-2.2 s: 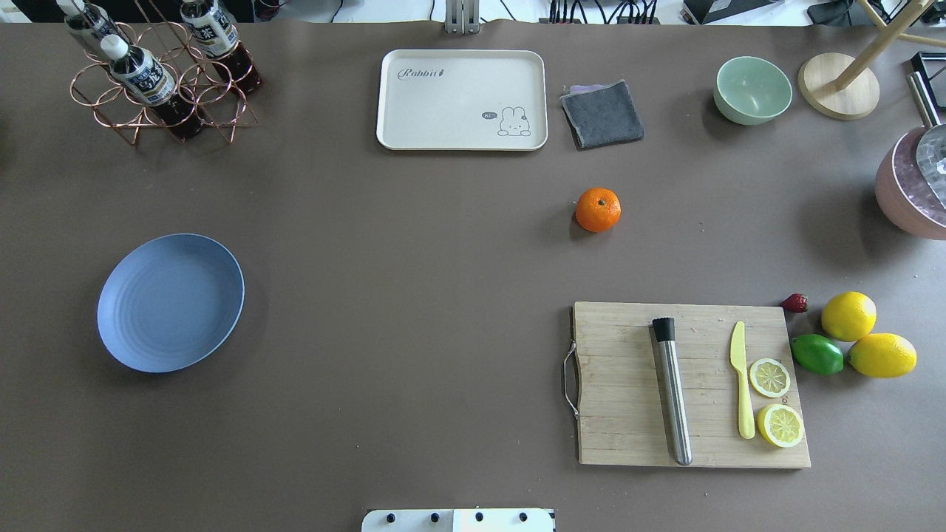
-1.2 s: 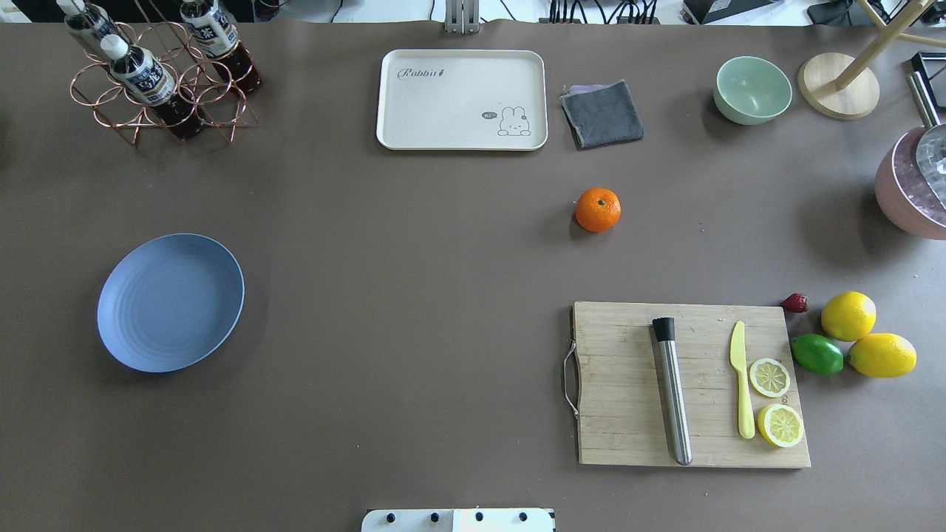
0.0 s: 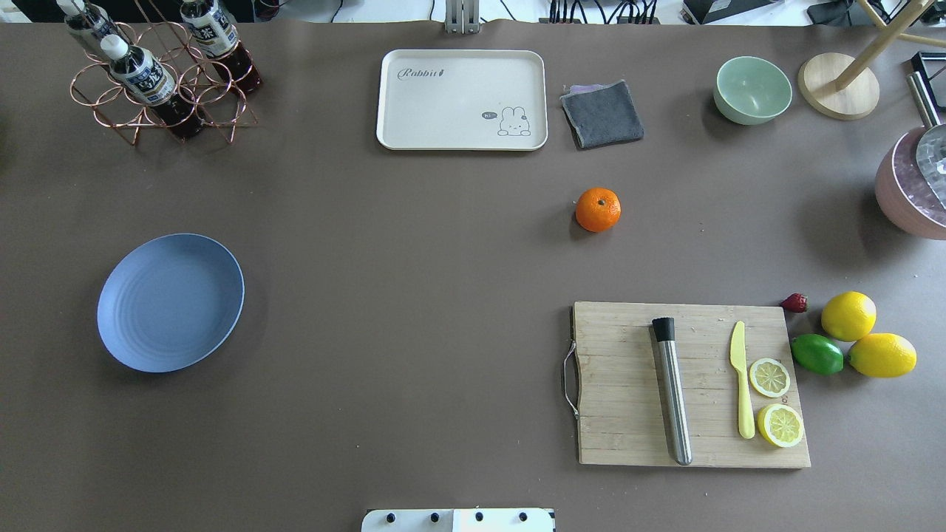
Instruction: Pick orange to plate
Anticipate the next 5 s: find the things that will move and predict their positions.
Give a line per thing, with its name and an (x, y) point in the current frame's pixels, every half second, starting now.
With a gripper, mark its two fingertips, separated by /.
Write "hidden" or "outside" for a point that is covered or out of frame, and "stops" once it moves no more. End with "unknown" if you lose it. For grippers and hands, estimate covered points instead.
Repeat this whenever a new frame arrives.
blue plate: (171, 303) (171, 303) (171, 303) (171, 303) (171, 303) (199, 295) (285, 271) (371, 247) (459, 293) (472, 319) (480, 331)
robot's left gripper: outside outside outside/(14, 273) (52, 294)/(99, 292) (92, 298)/(132, 297) (114, 298)/(126, 297) (147, 283)/(148, 283) (288, 263)/(290, 262) (389, 312)/(391, 311) (405, 339)/(407, 339) (407, 349)/(419, 344)
robot's right gripper: outside outside outside outside outside outside (908, 222)/outside (746, 186)/(801, 179) (640, 191)/(694, 186) (574, 192)/(623, 191) (570, 205)/(618, 202)

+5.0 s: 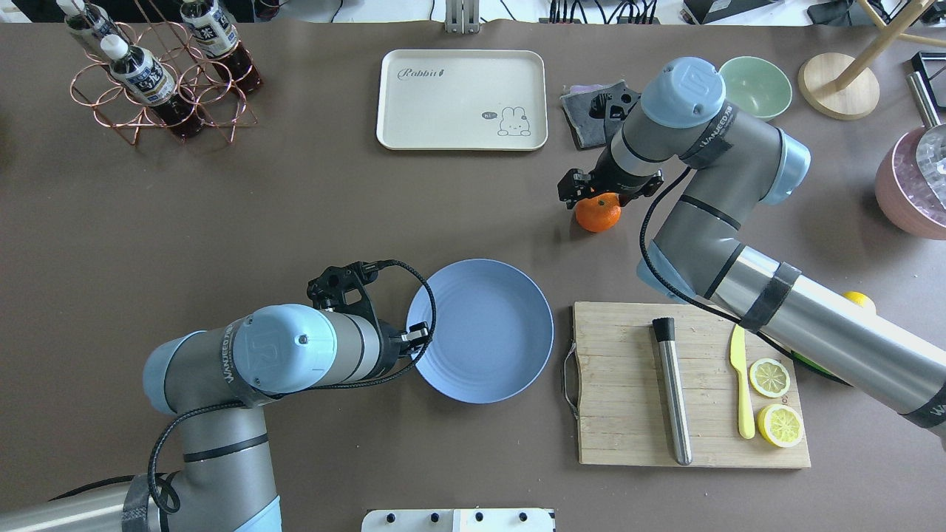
orange: (597, 210) (587, 213) (556, 228) (494, 303) (483, 344) stops
robot's left gripper: (408, 348)/(416, 345) (387, 347)/(434, 330) (310, 287)/(366, 277) (230, 245)/(288, 245) (221, 240)/(279, 240) (220, 238)/(277, 238) (146, 208)/(206, 209) outside outside outside outside
robot's right gripper: (569, 204)/(618, 201) (569, 208)/(608, 206) (519, 232)/(562, 232) (462, 310)/(507, 310) (461, 342)/(505, 340) (462, 328)/(519, 327) (587, 239)/(645, 237) (805, 202)/(858, 190) outside outside outside

